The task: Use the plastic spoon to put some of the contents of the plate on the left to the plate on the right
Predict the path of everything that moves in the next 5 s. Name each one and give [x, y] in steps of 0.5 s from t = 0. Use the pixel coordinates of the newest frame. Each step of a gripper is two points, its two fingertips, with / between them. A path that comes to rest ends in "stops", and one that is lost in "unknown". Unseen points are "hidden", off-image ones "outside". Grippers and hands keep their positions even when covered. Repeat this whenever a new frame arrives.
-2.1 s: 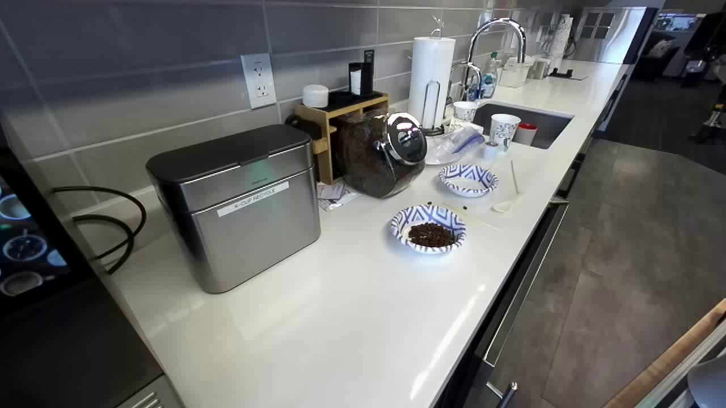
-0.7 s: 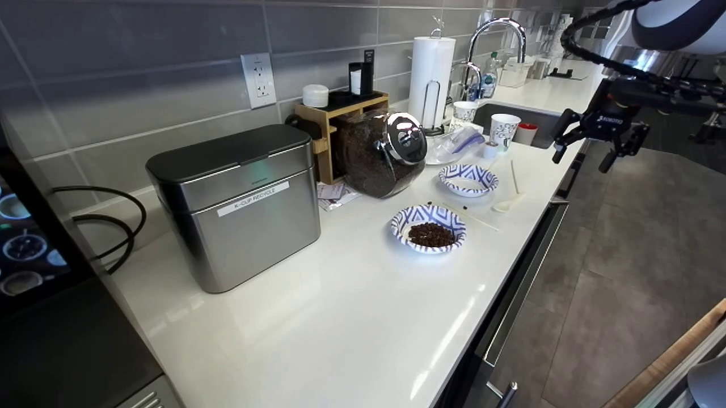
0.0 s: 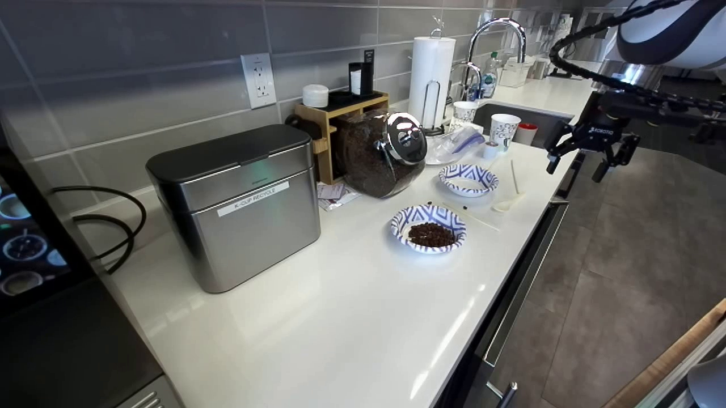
white plastic spoon: [508, 203] [508, 203] [508, 203] [508, 203] [508, 203] [508, 203] [518, 206] [524, 204] [524, 199] [505, 173] [479, 154]
gripper: [593, 180]/[551, 172] [575, 189]/[535, 186] [556, 196]/[518, 192] [545, 198]/[508, 194] [536, 200]/[500, 196] [527, 202]/[503, 200] [522, 200]/[517, 200] [522, 201]/[517, 200] [525, 198]/[520, 196] [513, 173]/[507, 171] [474, 147]/[469, 145]

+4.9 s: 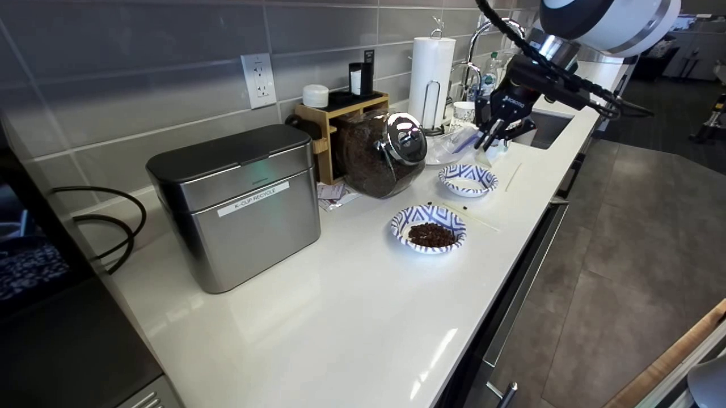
white plastic spoon: [481, 154] [475, 153] [475, 153] [472, 152] [458, 146] [433, 139] [427, 140] [423, 145] [430, 159] [431, 176] [434, 192]
gripper: [482, 150]/[477, 148] [475, 148]/[470, 146] [475, 148]/[470, 146] [475, 147]/[470, 145] [458, 139]/[452, 137] [428, 127]/[423, 125] [427, 126]/[422, 125] [421, 126]/[415, 125] [427, 139]/[422, 138] [425, 158]/[420, 157] [432, 171]/[427, 171]

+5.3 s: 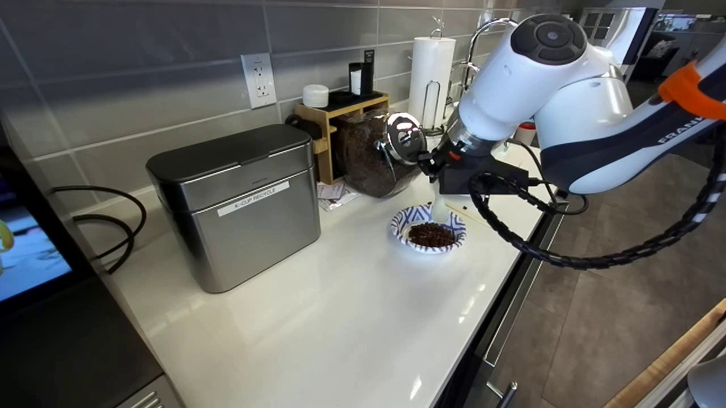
white plastic spoon: [438, 199] [437, 197] [432, 198] [425, 203] [420, 205] [417, 207] [415, 210] [414, 213] [415, 216] [419, 219] [418, 221]
gripper: [436, 179]/[431, 179] [434, 179]/[429, 179] [432, 179]/[427, 179] [424, 187]/[419, 186] [425, 181]/[419, 181] [420, 187]/[415, 187] [416, 188]/[411, 188] [414, 188]/[408, 189] [413, 192]/[408, 193] stops

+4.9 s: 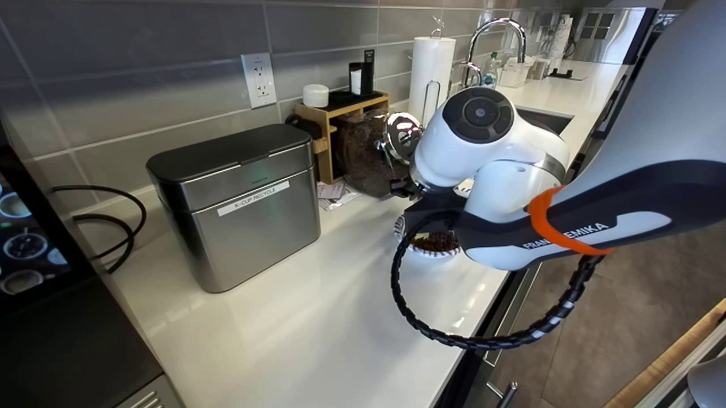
white plastic spoon: [419, 221] [418, 224] [417, 227] [416, 230] [416, 232] [421, 231] [422, 228] [424, 224] [433, 216] [447, 207] [467, 192]
small portion of coffee beans: [423, 240] [422, 245] [421, 249] [421, 253] [420, 256] [423, 254] [425, 249] [427, 245] [438, 236] [453, 223] [471, 206]
gripper: [417, 196]/[411, 197] [415, 201]/[410, 201] [416, 207]/[410, 207] [416, 212]/[411, 213] [416, 215]/[411, 215] [422, 216]/[416, 216] [424, 212]/[418, 212] [423, 211]/[417, 211] [434, 202]/[429, 202] [446, 195]/[441, 194] [470, 179]/[465, 179]

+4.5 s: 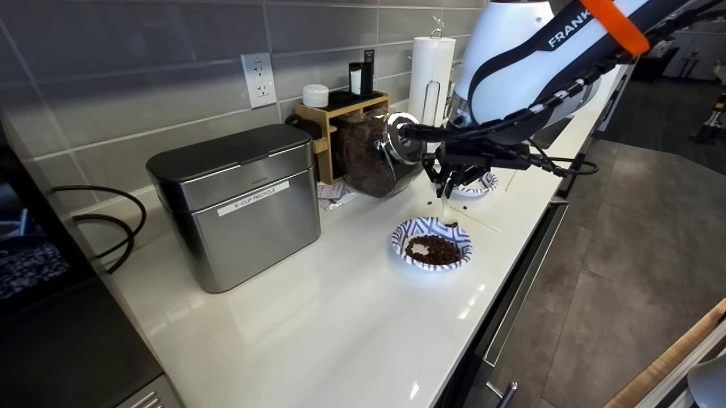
white plastic spoon: [446, 209] [466, 193] [485, 177] [504, 160] [509, 138] [498, 128] [494, 122] [492, 122] [494, 124] [496, 126] [499, 128]
small portion of coffee beans: [451, 224] [470, 207] [488, 190] [505, 172] [505, 151] [493, 142] [489, 136] [488, 136] [480, 153] [472, 171] [465, 187]
gripper: [445, 195]/[440, 195] [469, 181]/[463, 180] [488, 164]/[483, 164] [508, 151]/[502, 150] [515, 129]/[511, 127] [508, 117]/[503, 115] [504, 105]/[499, 103] [502, 100]/[497, 99] [497, 85]/[492, 84] [495, 75]/[490, 74] [520, 98]/[515, 96]

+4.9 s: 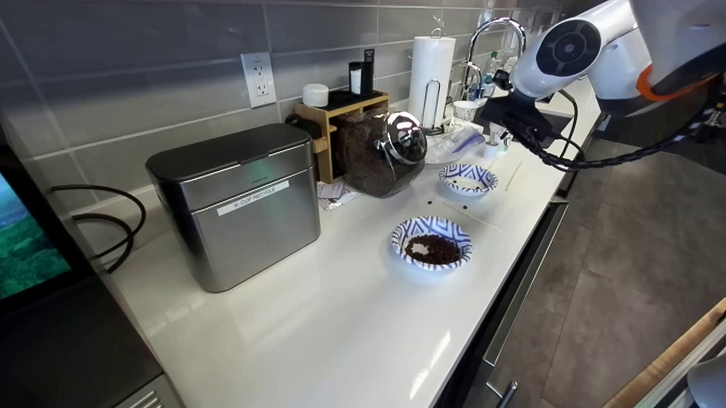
white plastic spoon: [498, 127] [504, 132] [509, 137] [499, 151] [489, 165] [500, 149] [517, 146] [531, 165] [528, 180] [525, 192] [525, 203]
gripper: [516, 96]/[511, 94] [531, 108]/[526, 106] [520, 129]/[516, 127] [509, 154]/[505, 151] [503, 156]/[499, 152] [506, 137]/[502, 135] [519, 145]/[514, 143] [534, 161]/[528, 160] [531, 174]/[525, 173] [529, 187]/[524, 186] [530, 195]/[524, 193]

